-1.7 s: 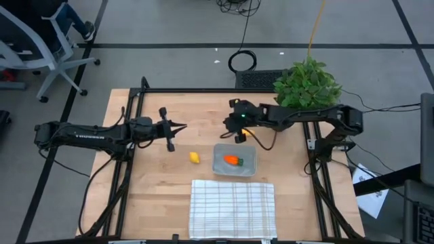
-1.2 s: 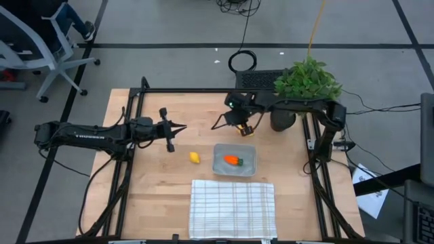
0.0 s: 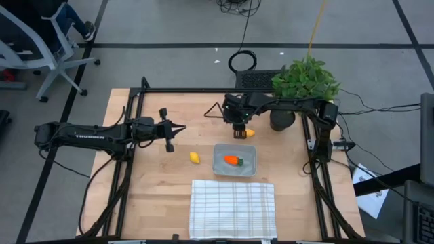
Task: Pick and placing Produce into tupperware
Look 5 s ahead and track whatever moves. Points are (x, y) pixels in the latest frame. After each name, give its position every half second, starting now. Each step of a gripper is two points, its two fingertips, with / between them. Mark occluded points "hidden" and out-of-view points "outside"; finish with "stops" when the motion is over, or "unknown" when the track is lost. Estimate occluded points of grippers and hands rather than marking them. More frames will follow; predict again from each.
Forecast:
robot's right gripper: (234, 128)/(235, 123) (236, 132)/(234, 126) (239, 132)/(238, 125) (240, 132)/(240, 126) (243, 133)/(244, 126) (244, 133)/(245, 127) (242, 132)/(242, 127) (237, 129)/(237, 124) (227, 129)/(227, 123) (226, 125)/(225, 119) (232, 140)/(231, 134)

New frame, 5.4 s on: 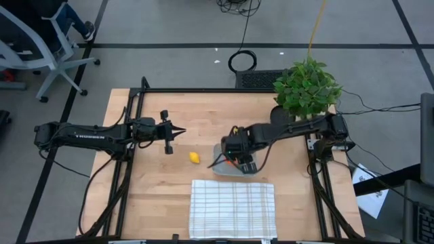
yellow toy banana: hidden hidden (241, 155) (240, 160) (237, 164) stops
robot's right gripper: (239, 156)/(238, 150) (241, 164)/(239, 158) (243, 158)/(241, 151) (241, 163)/(239, 157) (240, 169)/(238, 163) (238, 171)/(236, 164) (237, 169)/(236, 163) (236, 171)/(235, 165) stops

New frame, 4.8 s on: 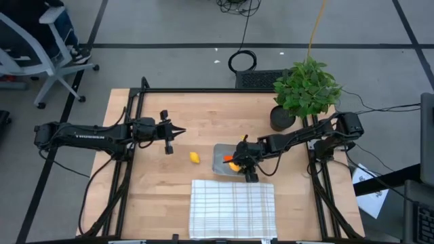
robot's right gripper: (238, 171)/(237, 166) (238, 172)/(237, 166) (238, 172)/(237, 166) (238, 172)/(237, 165) (240, 167)/(240, 166) (239, 163)/(239, 163) (236, 154)/(236, 154) (239, 142)/(239, 142) (247, 139)/(247, 139) (256, 136)/(256, 136) (258, 137)/(258, 137)

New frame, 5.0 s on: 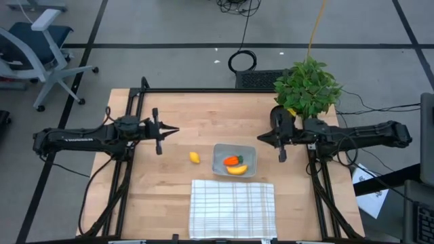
robot's left gripper: (180, 129)/(180, 130) (173, 127)/(173, 128) (169, 130)/(169, 131) (169, 130)/(169, 131) (169, 127)/(169, 128) (169, 126)/(169, 127) (176, 117)/(176, 118) (191, 119)/(191, 120) (194, 133)/(193, 135) (197, 143)/(192, 153) (200, 147)/(193, 162)
robot's right gripper: (258, 137)/(258, 137) (263, 141)/(263, 141) (267, 142)/(267, 142) stops

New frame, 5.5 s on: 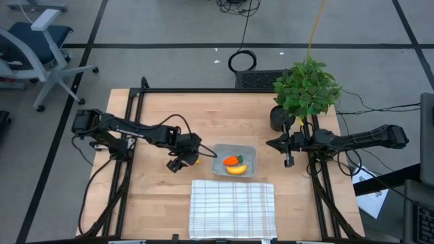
yellow toy lemon: (195, 157) hidden hidden hidden hidden hidden hidden hidden (184, 138) (184, 144) (186, 144)
robot's left gripper: (199, 153)/(188, 165) (200, 151)/(190, 163) (201, 152)/(190, 164) (201, 153)/(191, 164) (200, 155)/(191, 165) (199, 156)/(193, 162) (197, 151)/(191, 157) (194, 135)/(190, 144) (190, 134)/(187, 143) (189, 141)/(187, 150) (191, 141)/(188, 150)

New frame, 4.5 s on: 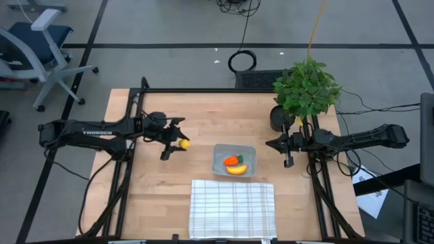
yellow toy lemon: (184, 144) (186, 144) (187, 143) (187, 143) (193, 136) (205, 137) (217, 148) (224, 152) (227, 153) stops
robot's left gripper: (189, 141)/(187, 150) (191, 141)/(188, 150) (192, 140)/(190, 149) (192, 140)/(190, 149) (196, 131)/(195, 141) (210, 134)/(209, 143) (223, 146)/(220, 155) (228, 148)/(224, 157) (231, 146)/(228, 155) (233, 151)/(227, 159) (233, 155)/(226, 162)

